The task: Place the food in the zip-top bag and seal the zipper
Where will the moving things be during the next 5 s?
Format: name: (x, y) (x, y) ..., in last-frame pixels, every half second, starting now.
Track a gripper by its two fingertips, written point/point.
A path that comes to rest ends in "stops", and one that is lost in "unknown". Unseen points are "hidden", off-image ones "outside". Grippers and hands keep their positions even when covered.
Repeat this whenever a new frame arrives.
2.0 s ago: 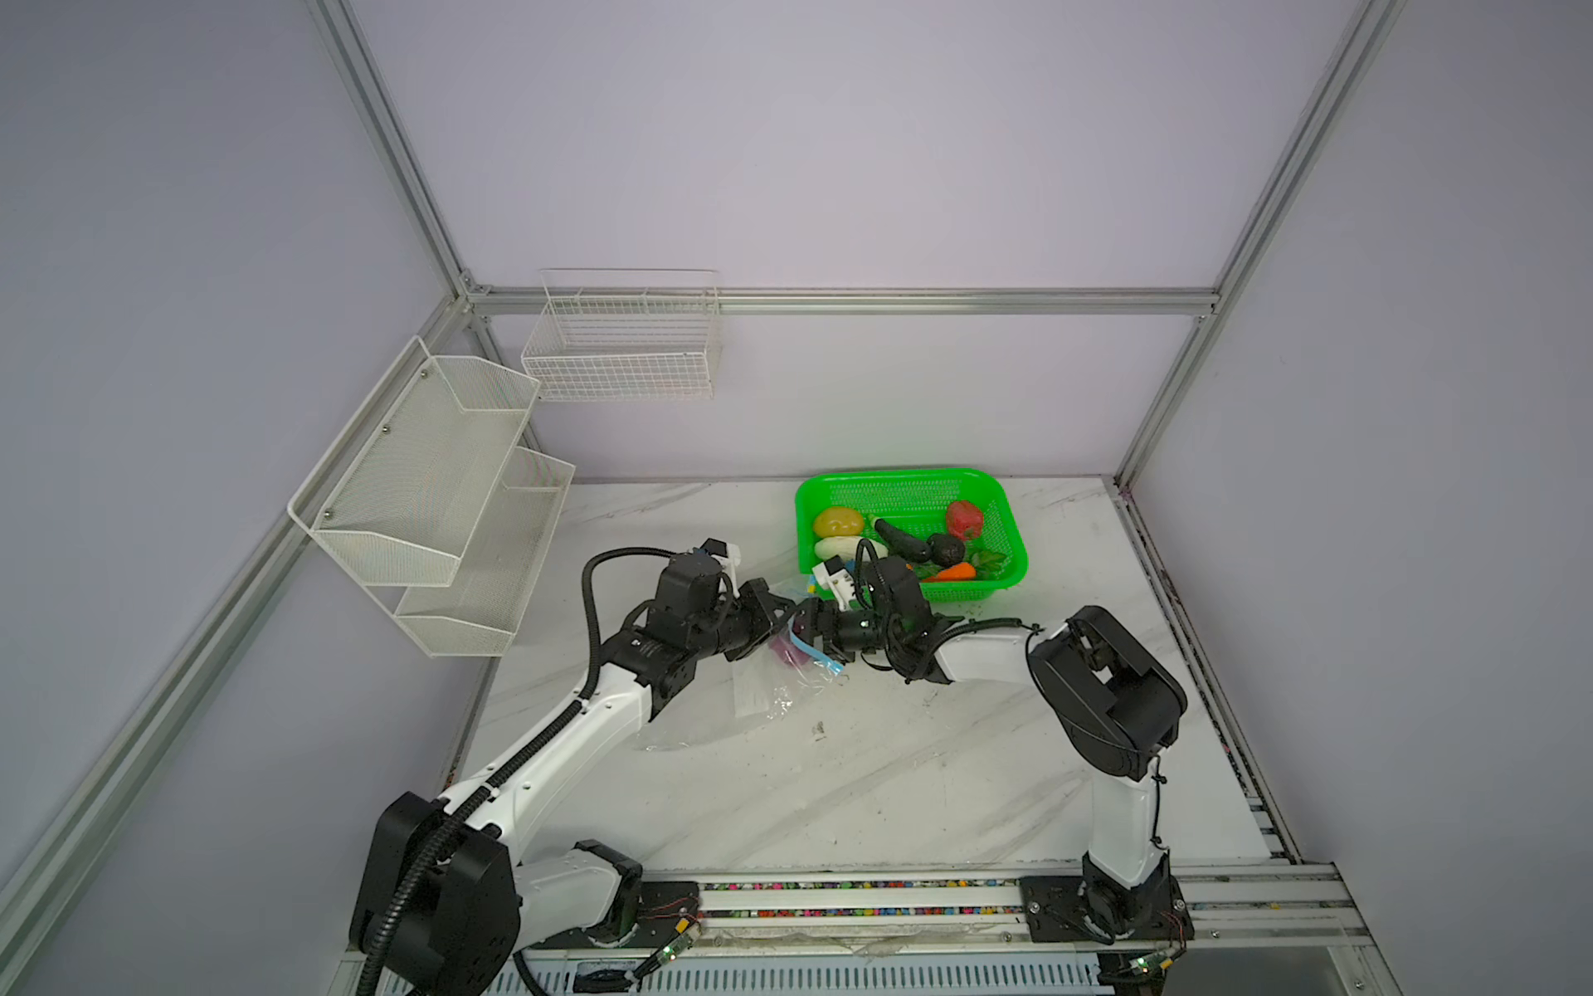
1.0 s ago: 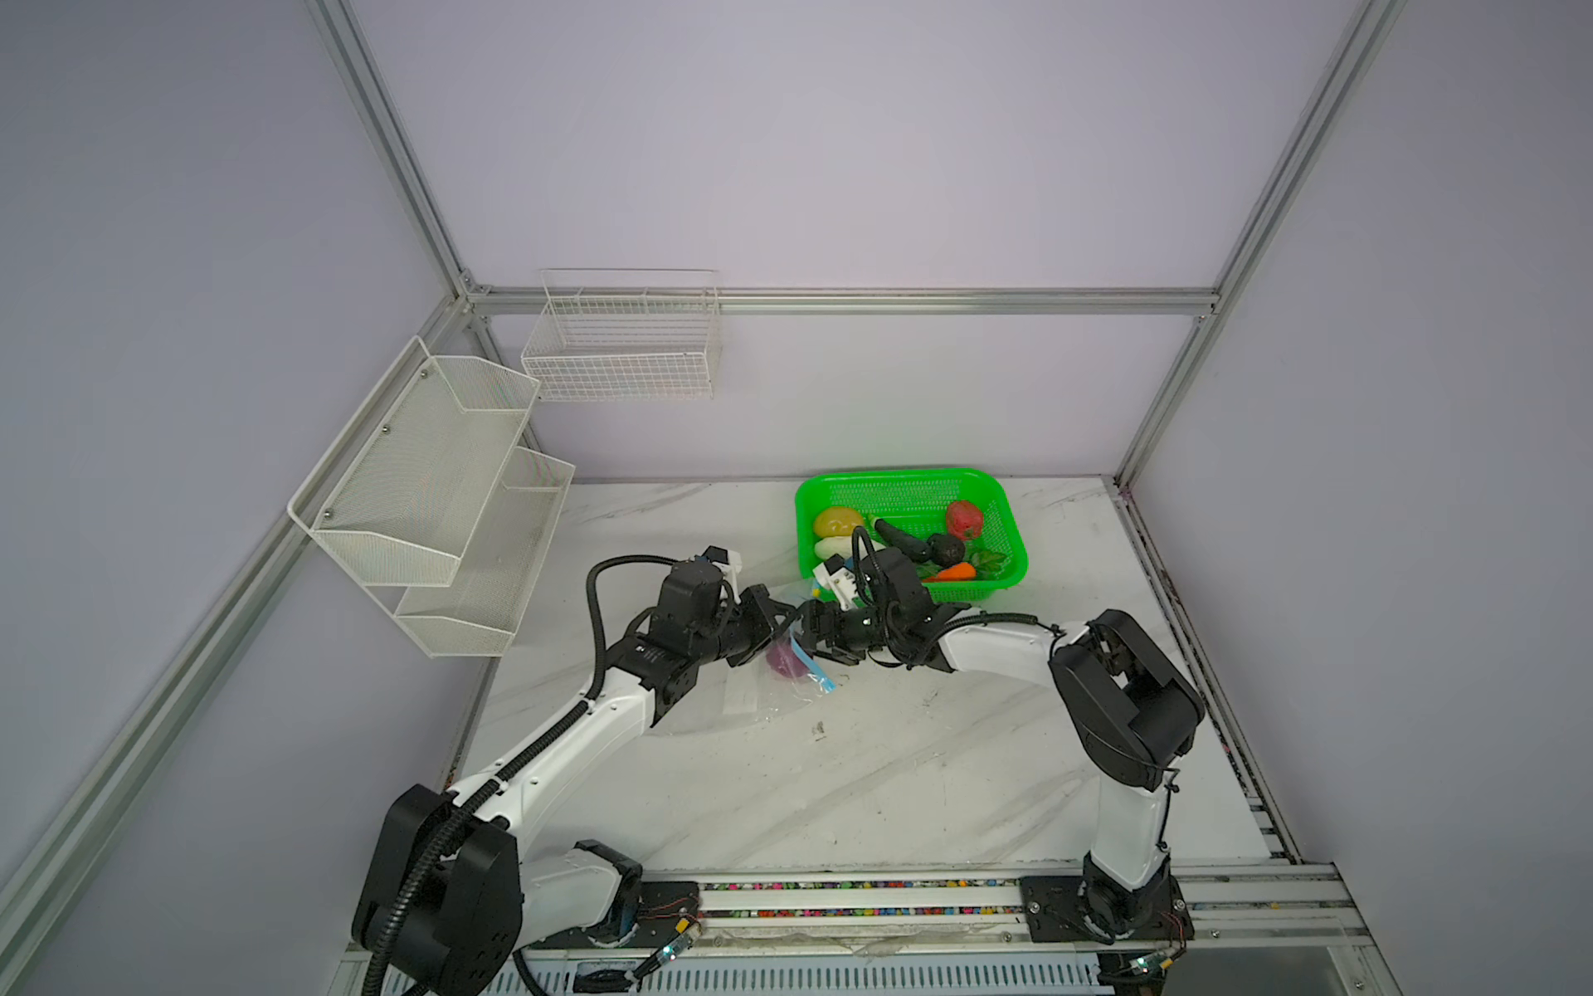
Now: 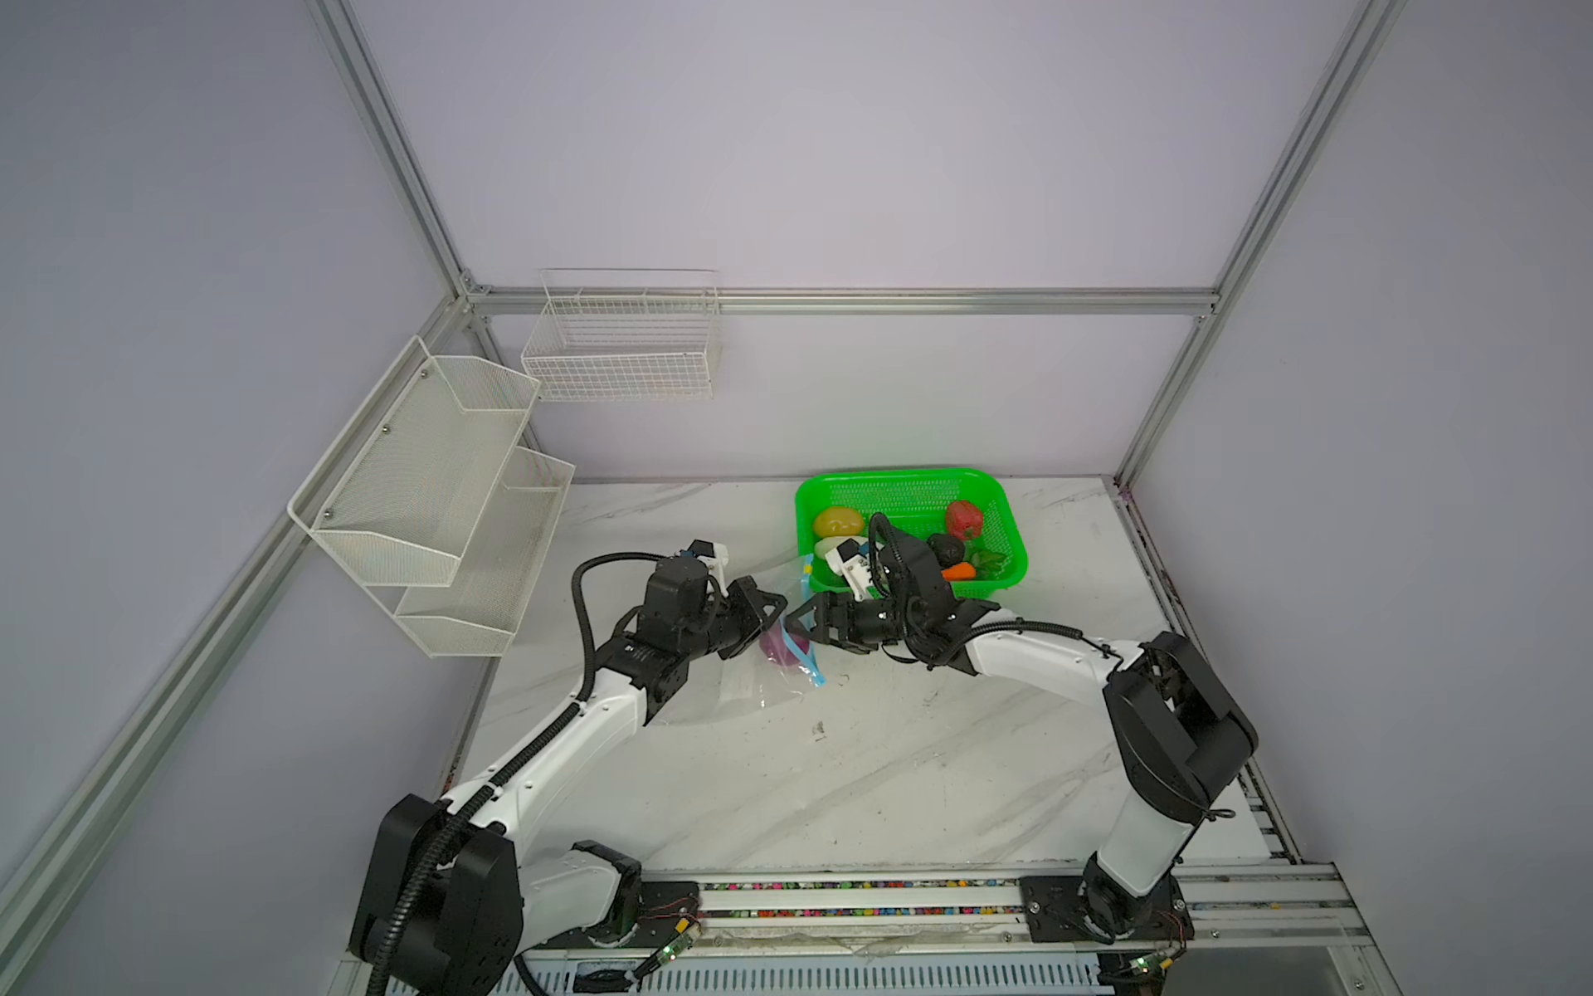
clear zip-top bag with blue zipper: (764, 645) (762, 642) (757, 637) (749, 635) (745, 634) (740, 632) (731, 627) (722, 615) (706, 610) stops
purple onion: (784, 645) (782, 645) (777, 640) (762, 642) (742, 658) (729, 668) (741, 654) (737, 627) (710, 627) (686, 646) (674, 660)
robot's left gripper: (785, 603)/(786, 602) (782, 606)/(783, 606) (778, 601)/(779, 600) (777, 605)/(778, 604) (769, 605)/(769, 604) (763, 604)/(764, 603) (738, 614)/(738, 613) (697, 590)/(698, 589) (676, 571)/(677, 570) (659, 555)/(660, 554) (700, 555)/(701, 554)
robot's right gripper: (783, 626)/(810, 635) (817, 622)/(836, 629) (804, 644)/(817, 653) (788, 648)/(794, 653) (781, 644)/(784, 646) (775, 646)/(780, 650) (767, 625)/(768, 626) (748, 597)/(748, 597) (723, 588)/(724, 588) (716, 588)/(716, 588) (735, 614)/(738, 615)

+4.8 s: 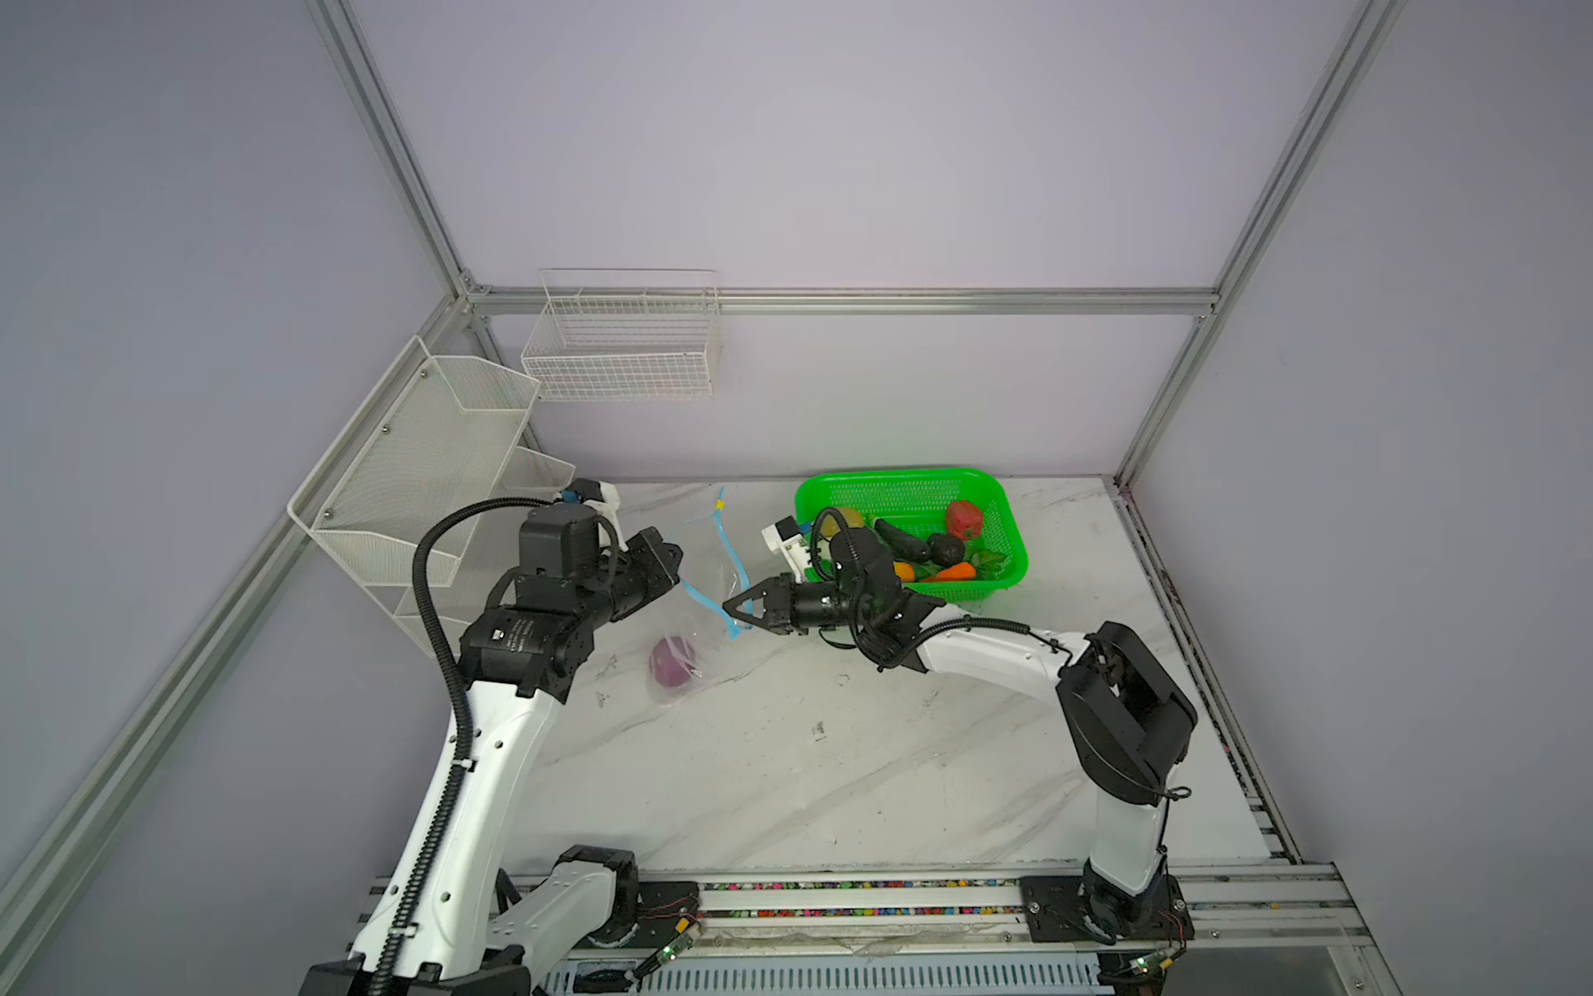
dark eggplant with green stem: (899, 538) (899, 538) hidden hidden (899, 538) (899, 538) (899, 538) (899, 538) (894, 533) (892, 511) (871, 493)
robot's left gripper: (679, 552)/(681, 551) (718, 564)/(719, 564) (732, 564)/(733, 563) (746, 568)/(748, 567) (755, 571)/(756, 571) stops
robot's right gripper: (724, 609)/(725, 609) (755, 612)/(764, 618) (800, 567)/(820, 570) (855, 519)/(881, 515) (891, 529)/(916, 519) (889, 546)/(913, 536) (886, 547)/(913, 535) (881, 540)/(902, 529) (880, 537)/(896, 529) (881, 496)/(899, 490) (863, 472)/(880, 473)

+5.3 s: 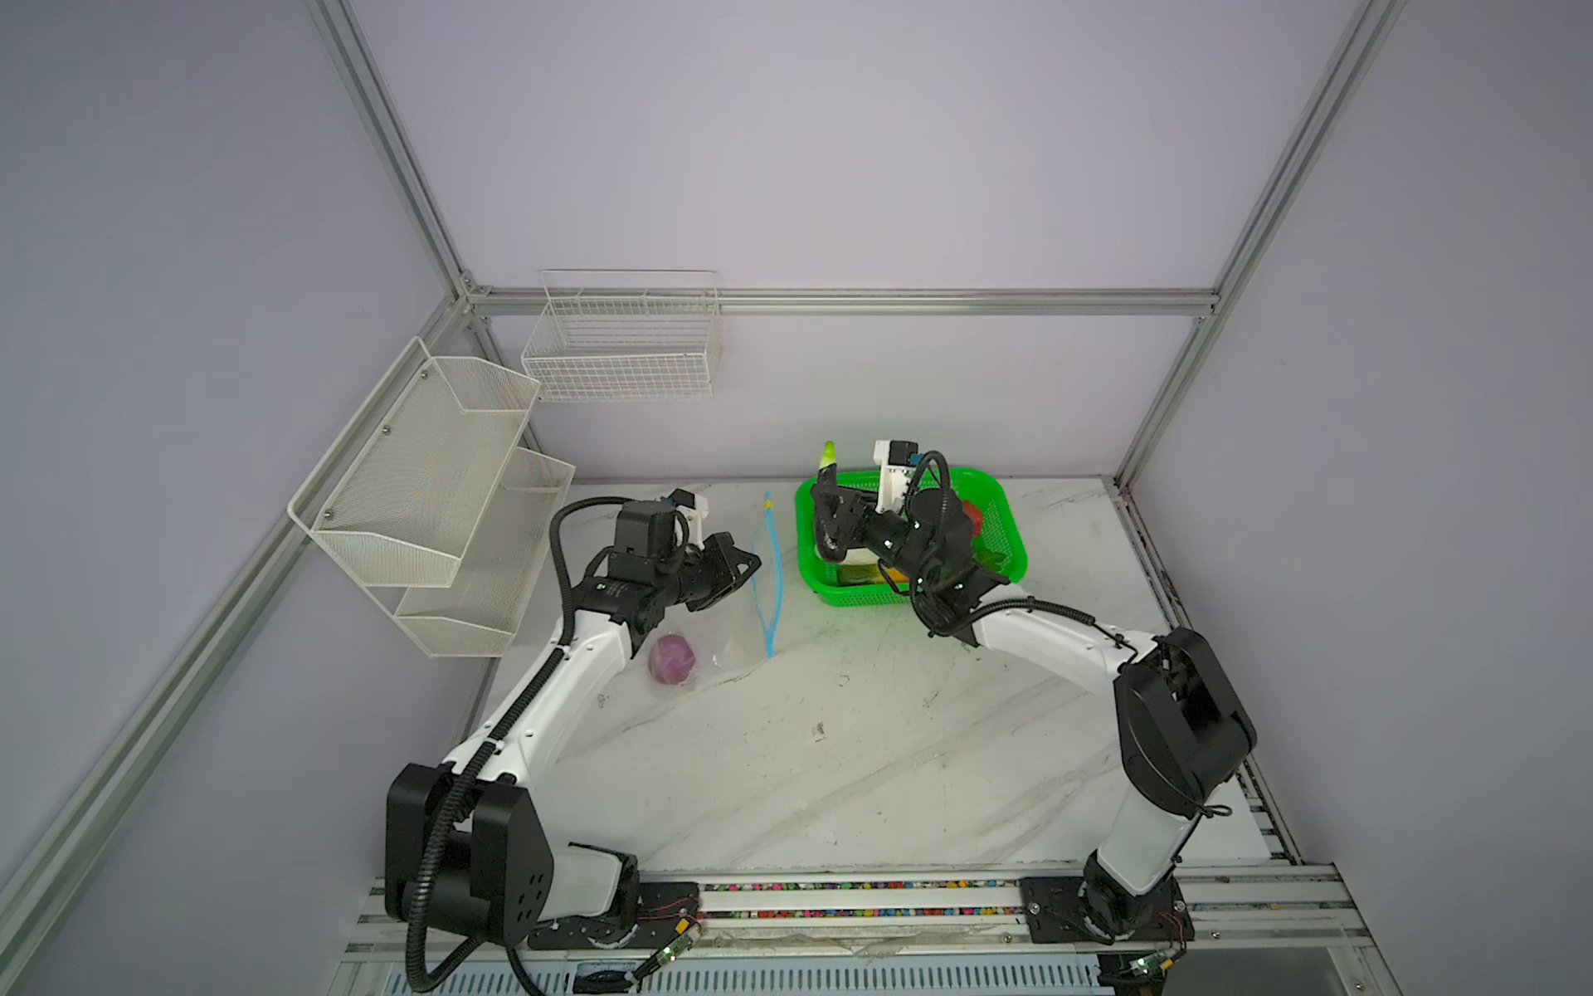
dark eggplant with green stem: (826, 505) (794, 535) (774, 558) (772, 560) (764, 562) (760, 563) (759, 564) (758, 567) (753, 573) (746, 576) (740, 583)
robot's right gripper: (817, 486)/(831, 488) (785, 510)/(796, 515) (768, 531)/(780, 537) (762, 537)/(776, 542) (750, 541)/(766, 544) (746, 543)/(766, 546) (748, 545)/(763, 547) (748, 552)/(764, 552) (738, 559)/(759, 556) stops

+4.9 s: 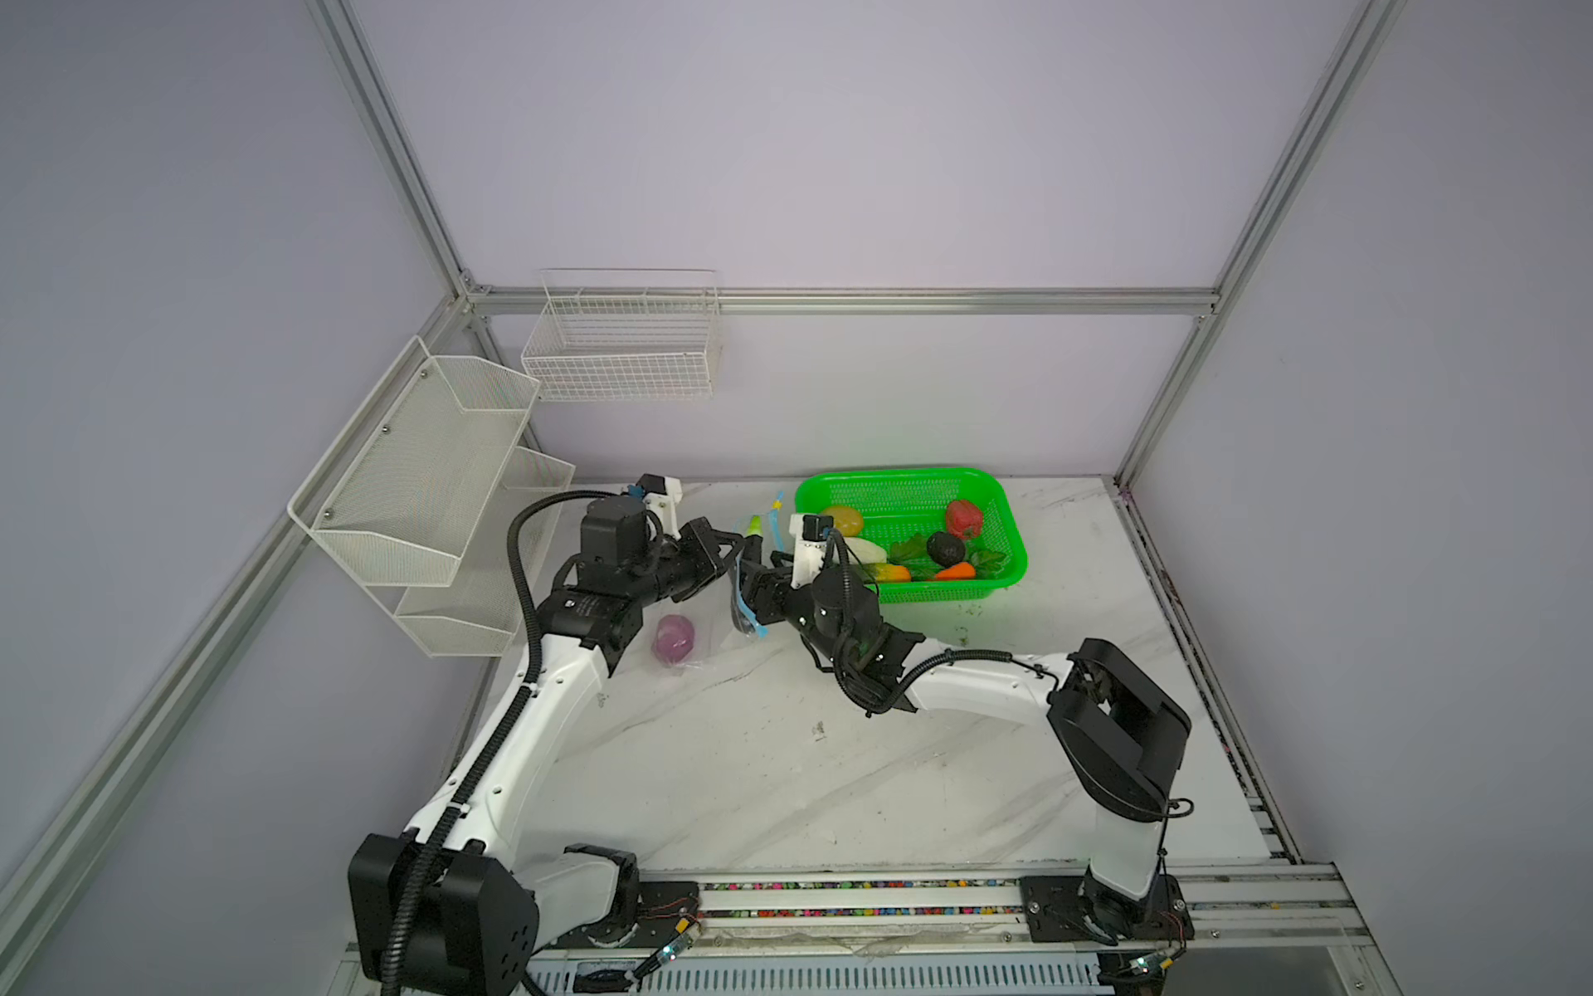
dark eggplant with green stem: (744, 578) (722, 603) stops
robot's right gripper: (726, 562)/(769, 557) (725, 558)/(778, 553) (753, 541)/(805, 541) (837, 488)/(885, 492) (844, 491)/(889, 488) (834, 516)/(879, 507) (826, 523)/(867, 516) (816, 518)/(854, 516) stops

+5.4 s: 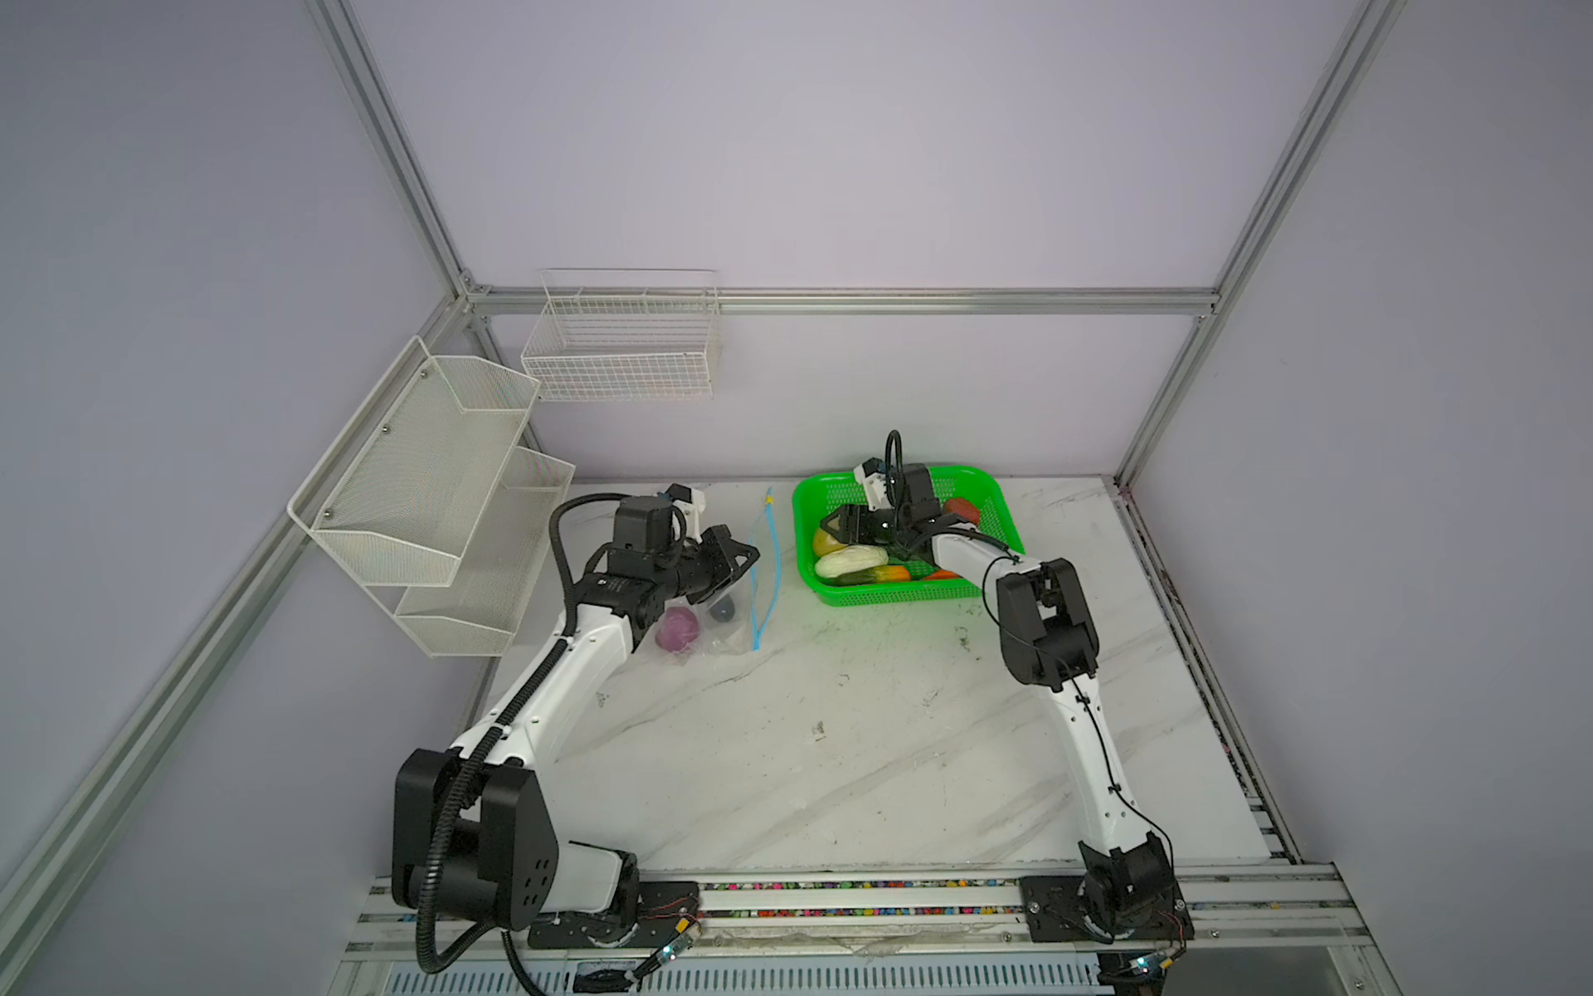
yellow potato: (834, 538) (834, 545) (831, 550) (831, 557) (840, 530) (848, 503) (828, 510) (789, 537) (780, 542) stops
green and orange mango: (874, 575) (879, 575) (891, 573) (902, 570) (905, 569) (906, 568) (906, 568) hidden (906, 568) stops
robot's right gripper: (820, 523)/(844, 525) (818, 528)/(840, 530) (811, 532)/(834, 534) (809, 537)/(827, 539) (820, 497)/(839, 498) (839, 485)/(857, 490) (821, 473)/(834, 477) (785, 508)/(799, 511) (775, 514)/(790, 518) stops

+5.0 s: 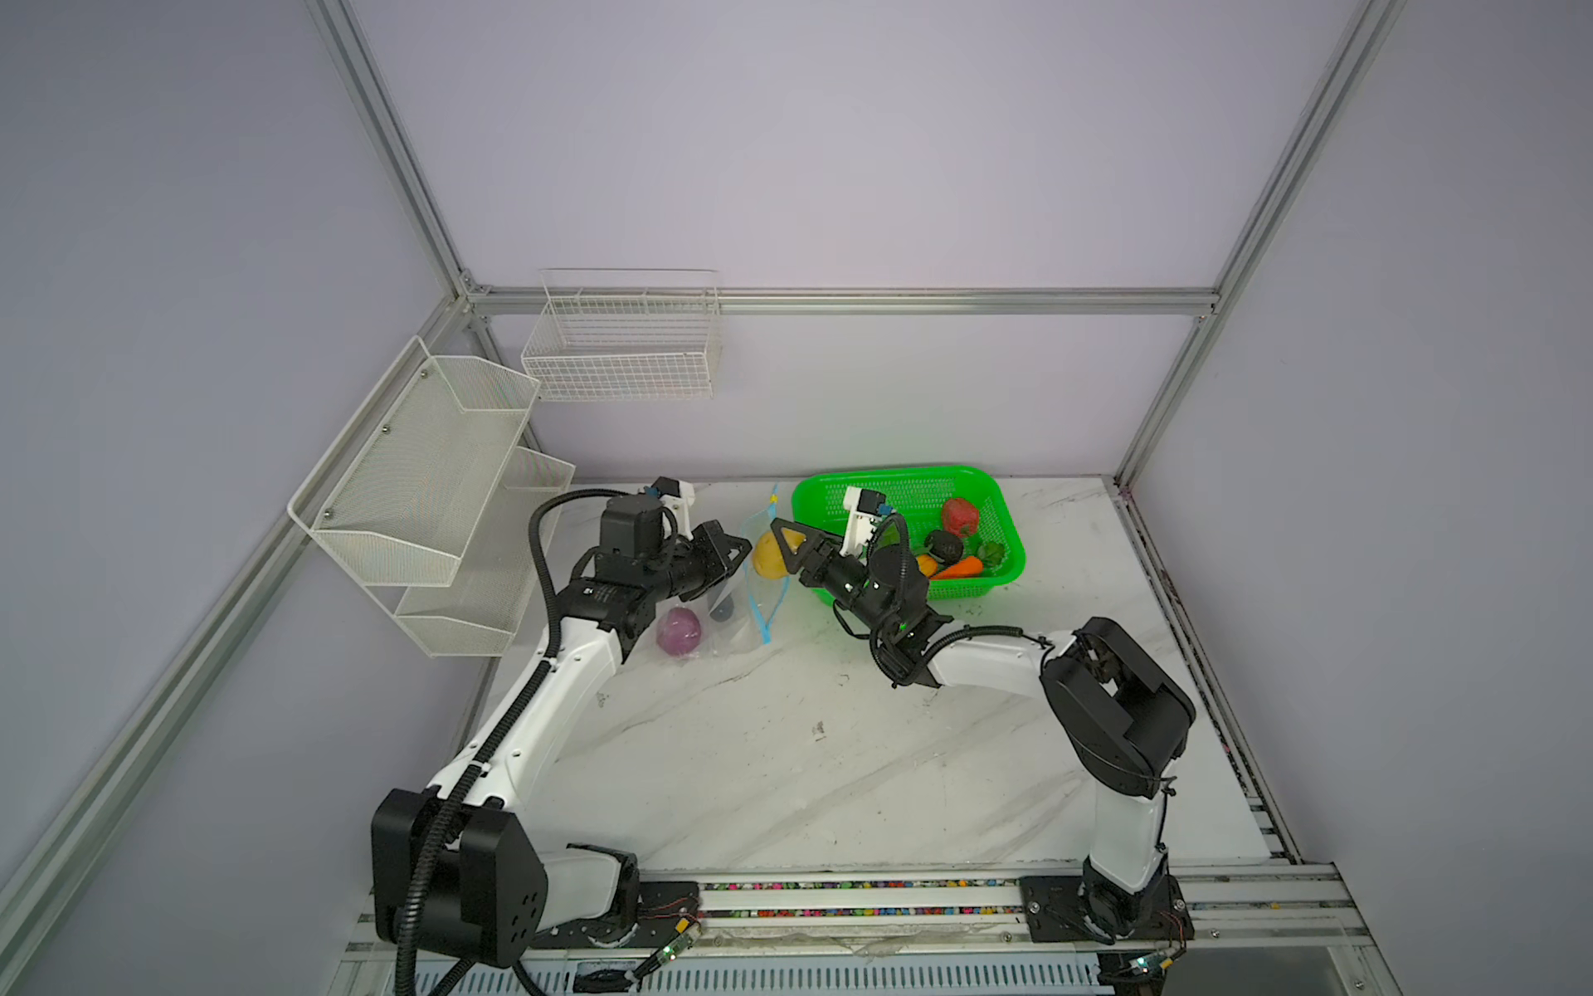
yellow potato: (779, 553) (773, 557) (767, 560) (768, 566) (775, 559) (778, 557) (771, 571) (757, 582) (743, 591) (727, 609) (709, 627)
robot's right gripper: (774, 524)/(791, 527) (756, 541)/(778, 540) (747, 532)/(772, 528) (744, 541)/(769, 536) (752, 540)/(773, 536) (768, 524)/(782, 526) (759, 545)/(775, 547) (732, 548)/(754, 543) (720, 572)/(741, 560) (725, 563)/(758, 544) (747, 547)/(784, 535)

